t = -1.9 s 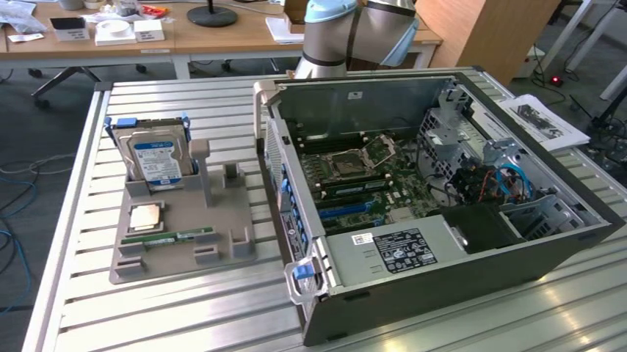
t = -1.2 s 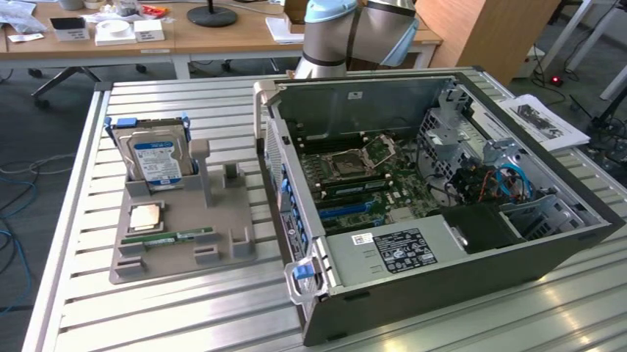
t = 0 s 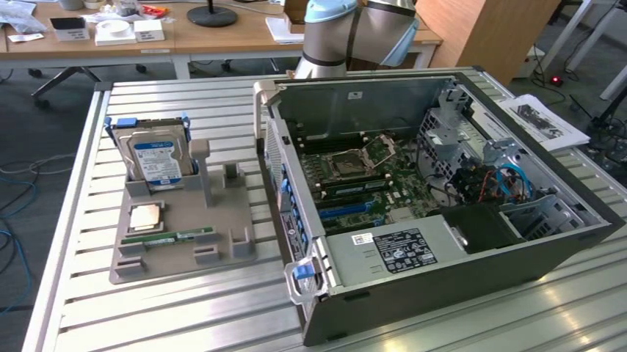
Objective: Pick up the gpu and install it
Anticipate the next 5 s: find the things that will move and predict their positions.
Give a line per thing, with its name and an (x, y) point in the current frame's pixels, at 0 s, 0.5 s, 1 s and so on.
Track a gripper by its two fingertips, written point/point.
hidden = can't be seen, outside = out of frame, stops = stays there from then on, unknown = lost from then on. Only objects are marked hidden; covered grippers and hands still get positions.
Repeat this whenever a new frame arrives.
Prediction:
green and black graphics card: hidden hidden hidden (370, 1) (370, 2) (370, 4) (370, 7) (369, 10) (368, 15) (367, 20) (365, 26)
gripper: outside outside outside outside outside outside outside outside (380, 2)/(385, 7) (378, 8)/(382, 14) (376, 15)/(380, 21)

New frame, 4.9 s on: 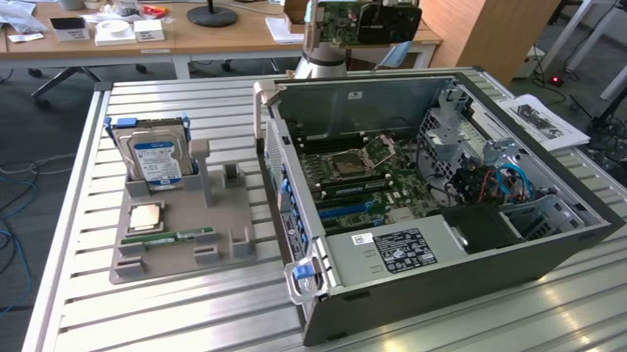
green and black graphics card: (365, 24) (363, 30) (362, 34) (361, 35) stops
gripper: (377, 14)/(381, 19) (374, 20)/(379, 26) (373, 25)/(377, 31) stops

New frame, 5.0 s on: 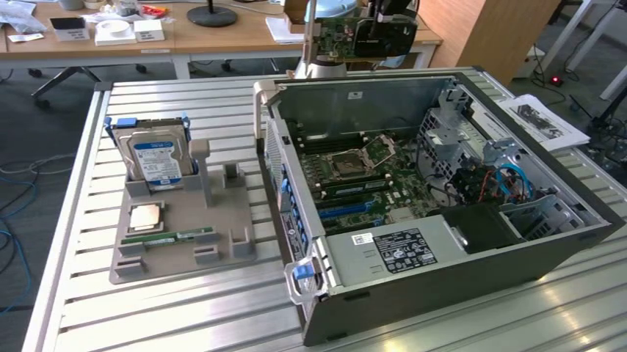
green and black graphics card: (360, 38) (360, 38) (359, 38) (358, 39) (358, 39) (358, 39) (357, 41) (356, 44) (354, 53) (353, 65) (360, 66)
gripper: (372, 29)/(376, 35) (372, 29)/(376, 35) (372, 29)/(376, 35) (369, 30)/(373, 36) (369, 30)/(372, 36) (369, 30)/(372, 36) (369, 30)/(372, 36) (368, 35)/(371, 41) (366, 41)/(370, 47) (365, 47)/(368, 53) (371, 56)/(374, 62)

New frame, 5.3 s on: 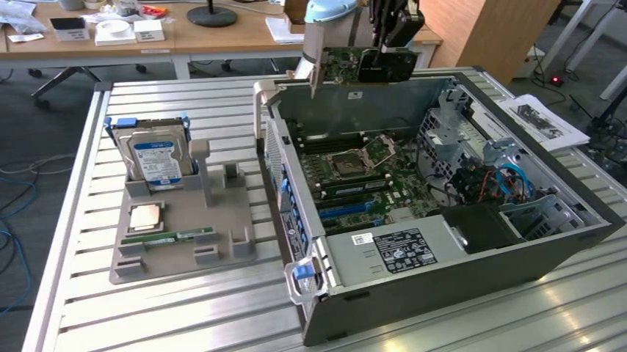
green and black graphics card: (364, 66) (365, 67) (366, 67) (367, 68) (367, 68) (370, 71) (373, 75) (376, 79) (378, 83) (379, 87) (380, 91)
gripper: (376, 57)/(380, 63) (376, 58)/(380, 64) (376, 58)/(380, 64) (376, 58)/(380, 64) (377, 59)/(381, 65) (380, 62)/(384, 69) (383, 66)/(387, 73) (387, 70)/(391, 77) (390, 74)/(394, 81) (393, 79)/(398, 86) (396, 81)/(400, 88)

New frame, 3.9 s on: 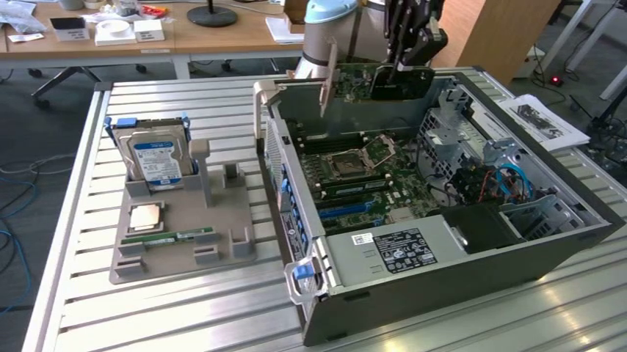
green and black graphics card: (378, 82) (379, 86) (380, 90) (380, 94) (381, 98) (380, 102) (378, 106) (377, 111) (375, 115) stops
gripper: (389, 74)/(393, 80) (393, 78)/(397, 85) (395, 81)/(400, 88) (395, 83)/(400, 90) (394, 88)/(398, 95) (392, 94)/(396, 101) (390, 99)/(394, 107) (388, 104)/(392, 111) stops

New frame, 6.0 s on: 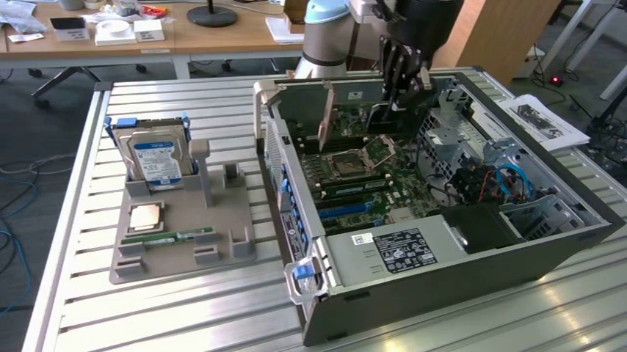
green and black graphics card: (373, 121) (372, 124) (371, 127) (370, 130) (369, 133) (369, 134) (371, 136) (373, 139) (375, 143) (377, 147) (379, 150)
gripper: (385, 111)/(389, 118) (385, 114)/(388, 121) (383, 117)/(387, 124) (382, 120)/(386, 128) (381, 123)/(385, 131) (382, 124)/(385, 131) (383, 126)/(387, 133) (385, 129)/(389, 137) (388, 133)/(392, 141) (390, 136)/(393, 144) (392, 139)/(395, 147)

